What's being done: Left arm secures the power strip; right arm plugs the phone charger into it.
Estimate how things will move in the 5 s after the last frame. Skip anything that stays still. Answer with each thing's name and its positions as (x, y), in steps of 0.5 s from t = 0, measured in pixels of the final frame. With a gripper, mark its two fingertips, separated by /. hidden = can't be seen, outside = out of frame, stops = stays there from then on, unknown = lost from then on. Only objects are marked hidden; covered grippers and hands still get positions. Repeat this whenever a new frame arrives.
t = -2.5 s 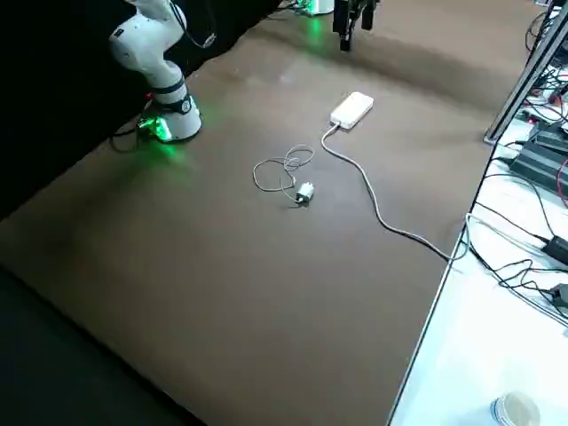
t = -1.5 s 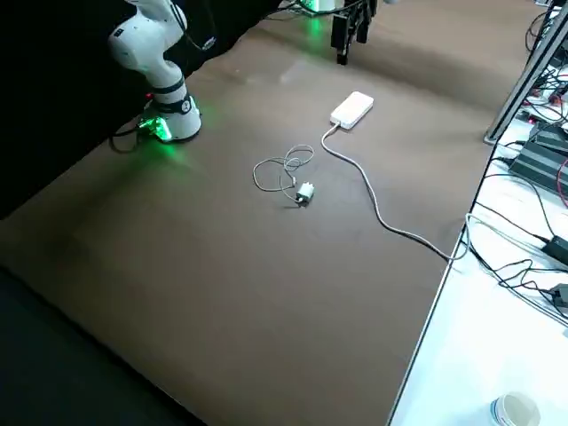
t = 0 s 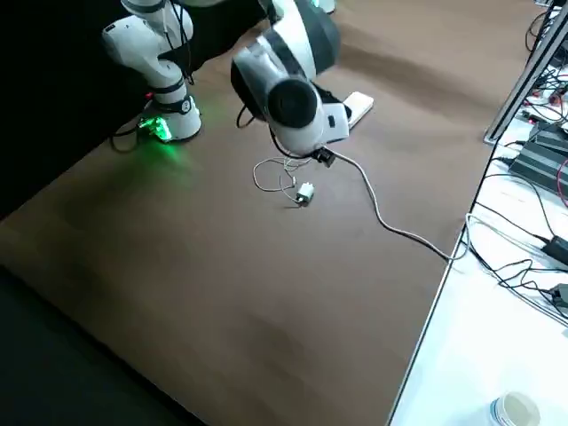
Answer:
robot's left gripper: outside (407, 21)/(408, 23) (391, 56)/(391, 57) (370, 76)/(370, 76) (363, 82)/(363, 82) (360, 93)/(360, 93) (361, 98)/(361, 98) stops
robot's right gripper: (317, 164)/(287, 146) (316, 179)/(288, 167) (316, 194)/(290, 182) (314, 199)/(288, 187) (315, 199)/(290, 189) (317, 200)/(293, 190) (317, 200)/(293, 190) (316, 199)/(294, 190) (313, 198)/(296, 191) stops

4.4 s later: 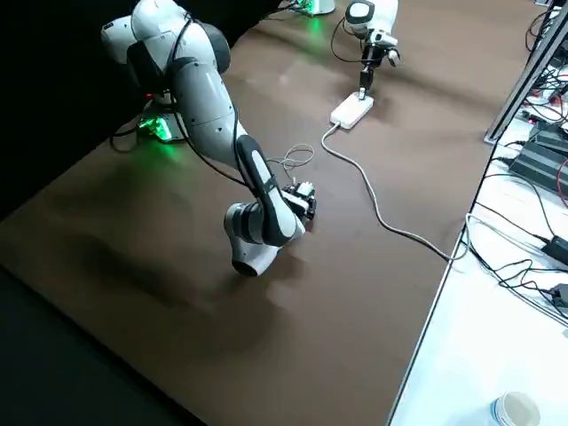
white phone charger with cable: (304, 191) hidden hidden hidden hidden (338, 118) (344, 96) (333, 61) (323, 33) (324, 48) (336, 62)
robot's right gripper: (311, 197)/(298, 191) (312, 197)/(299, 192) (320, 191)/(307, 184) (333, 159)/(321, 146) (337, 145)/(333, 127) (340, 135)/(341, 117) (345, 115)/(351, 99) (333, 84)/(340, 72) (307, 45)/(313, 34) (311, 67)/(316, 58) (335, 85)/(342, 77)

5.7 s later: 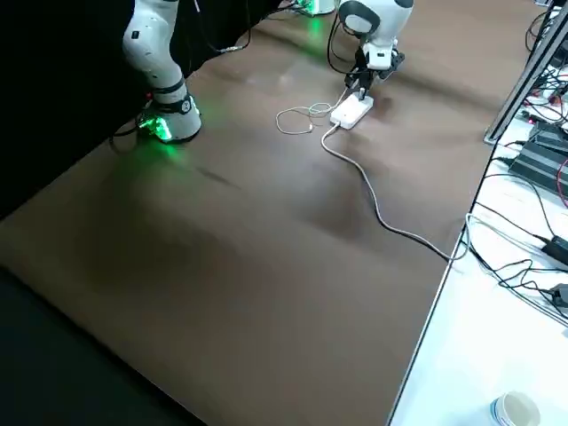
white phone charger with cable: (352, 81) (349, 93) (348, 98) (348, 101) stops
robot's right gripper: (343, 92)/(350, 84) (342, 101)/(349, 94) (339, 103)/(346, 95) (340, 110)/(347, 103) (340, 112)/(347, 105) stops

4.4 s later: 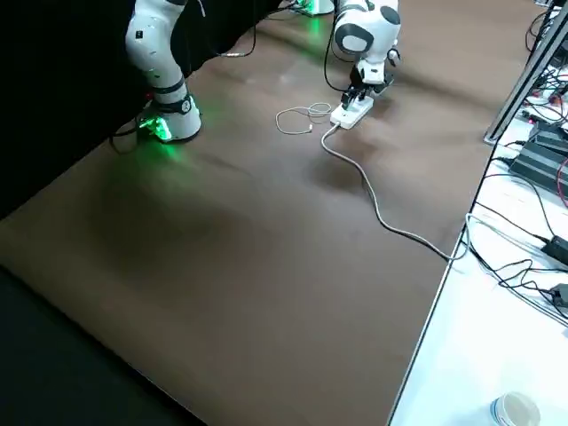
robot's left gripper: (361, 99)/(361, 99) (361, 99)/(361, 99) (361, 99)/(361, 99) (361, 99)/(361, 99) (361, 99)/(361, 99) (361, 99)/(361, 99) (361, 99)/(361, 99) (361, 99)/(361, 99) (359, 100)/(359, 100) (361, 97)/(361, 97) (375, 81)/(375, 81)
robot's right gripper: (340, 113)/(346, 107) (340, 114)/(346, 108) (340, 114)/(346, 108) (340, 114)/(345, 108) (339, 115)/(345, 109) (336, 116)/(344, 109) (345, 109)/(359, 98) (352, 102)/(371, 88) (335, 86)/(356, 67) (318, 48)/(342, 27) (329, 54)/(354, 34)

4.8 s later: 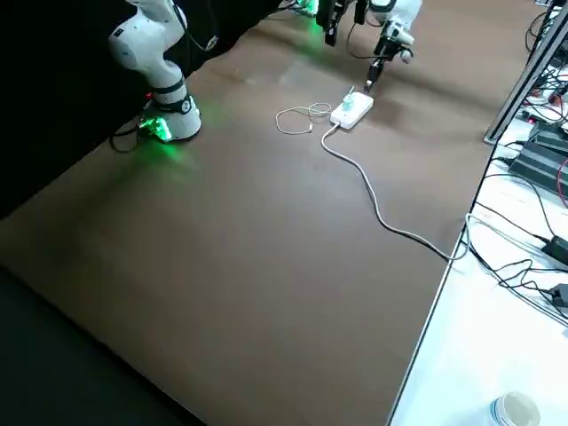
robot's left gripper: (367, 90)/(367, 90) (386, 71)/(386, 71) (420, 40)/(420, 40) outside outside outside outside outside outside outside outside
robot's right gripper: (325, 49)/(351, 29) (327, 48)/(352, 28) (326, 55)/(344, 38) (328, 57)/(347, 39) (331, 57)/(351, 38) (333, 59)/(351, 40) (335, 57)/(353, 38) (335, 57)/(352, 37) (336, 56)/(353, 37) (336, 56)/(353, 36) (331, 57)/(348, 38)

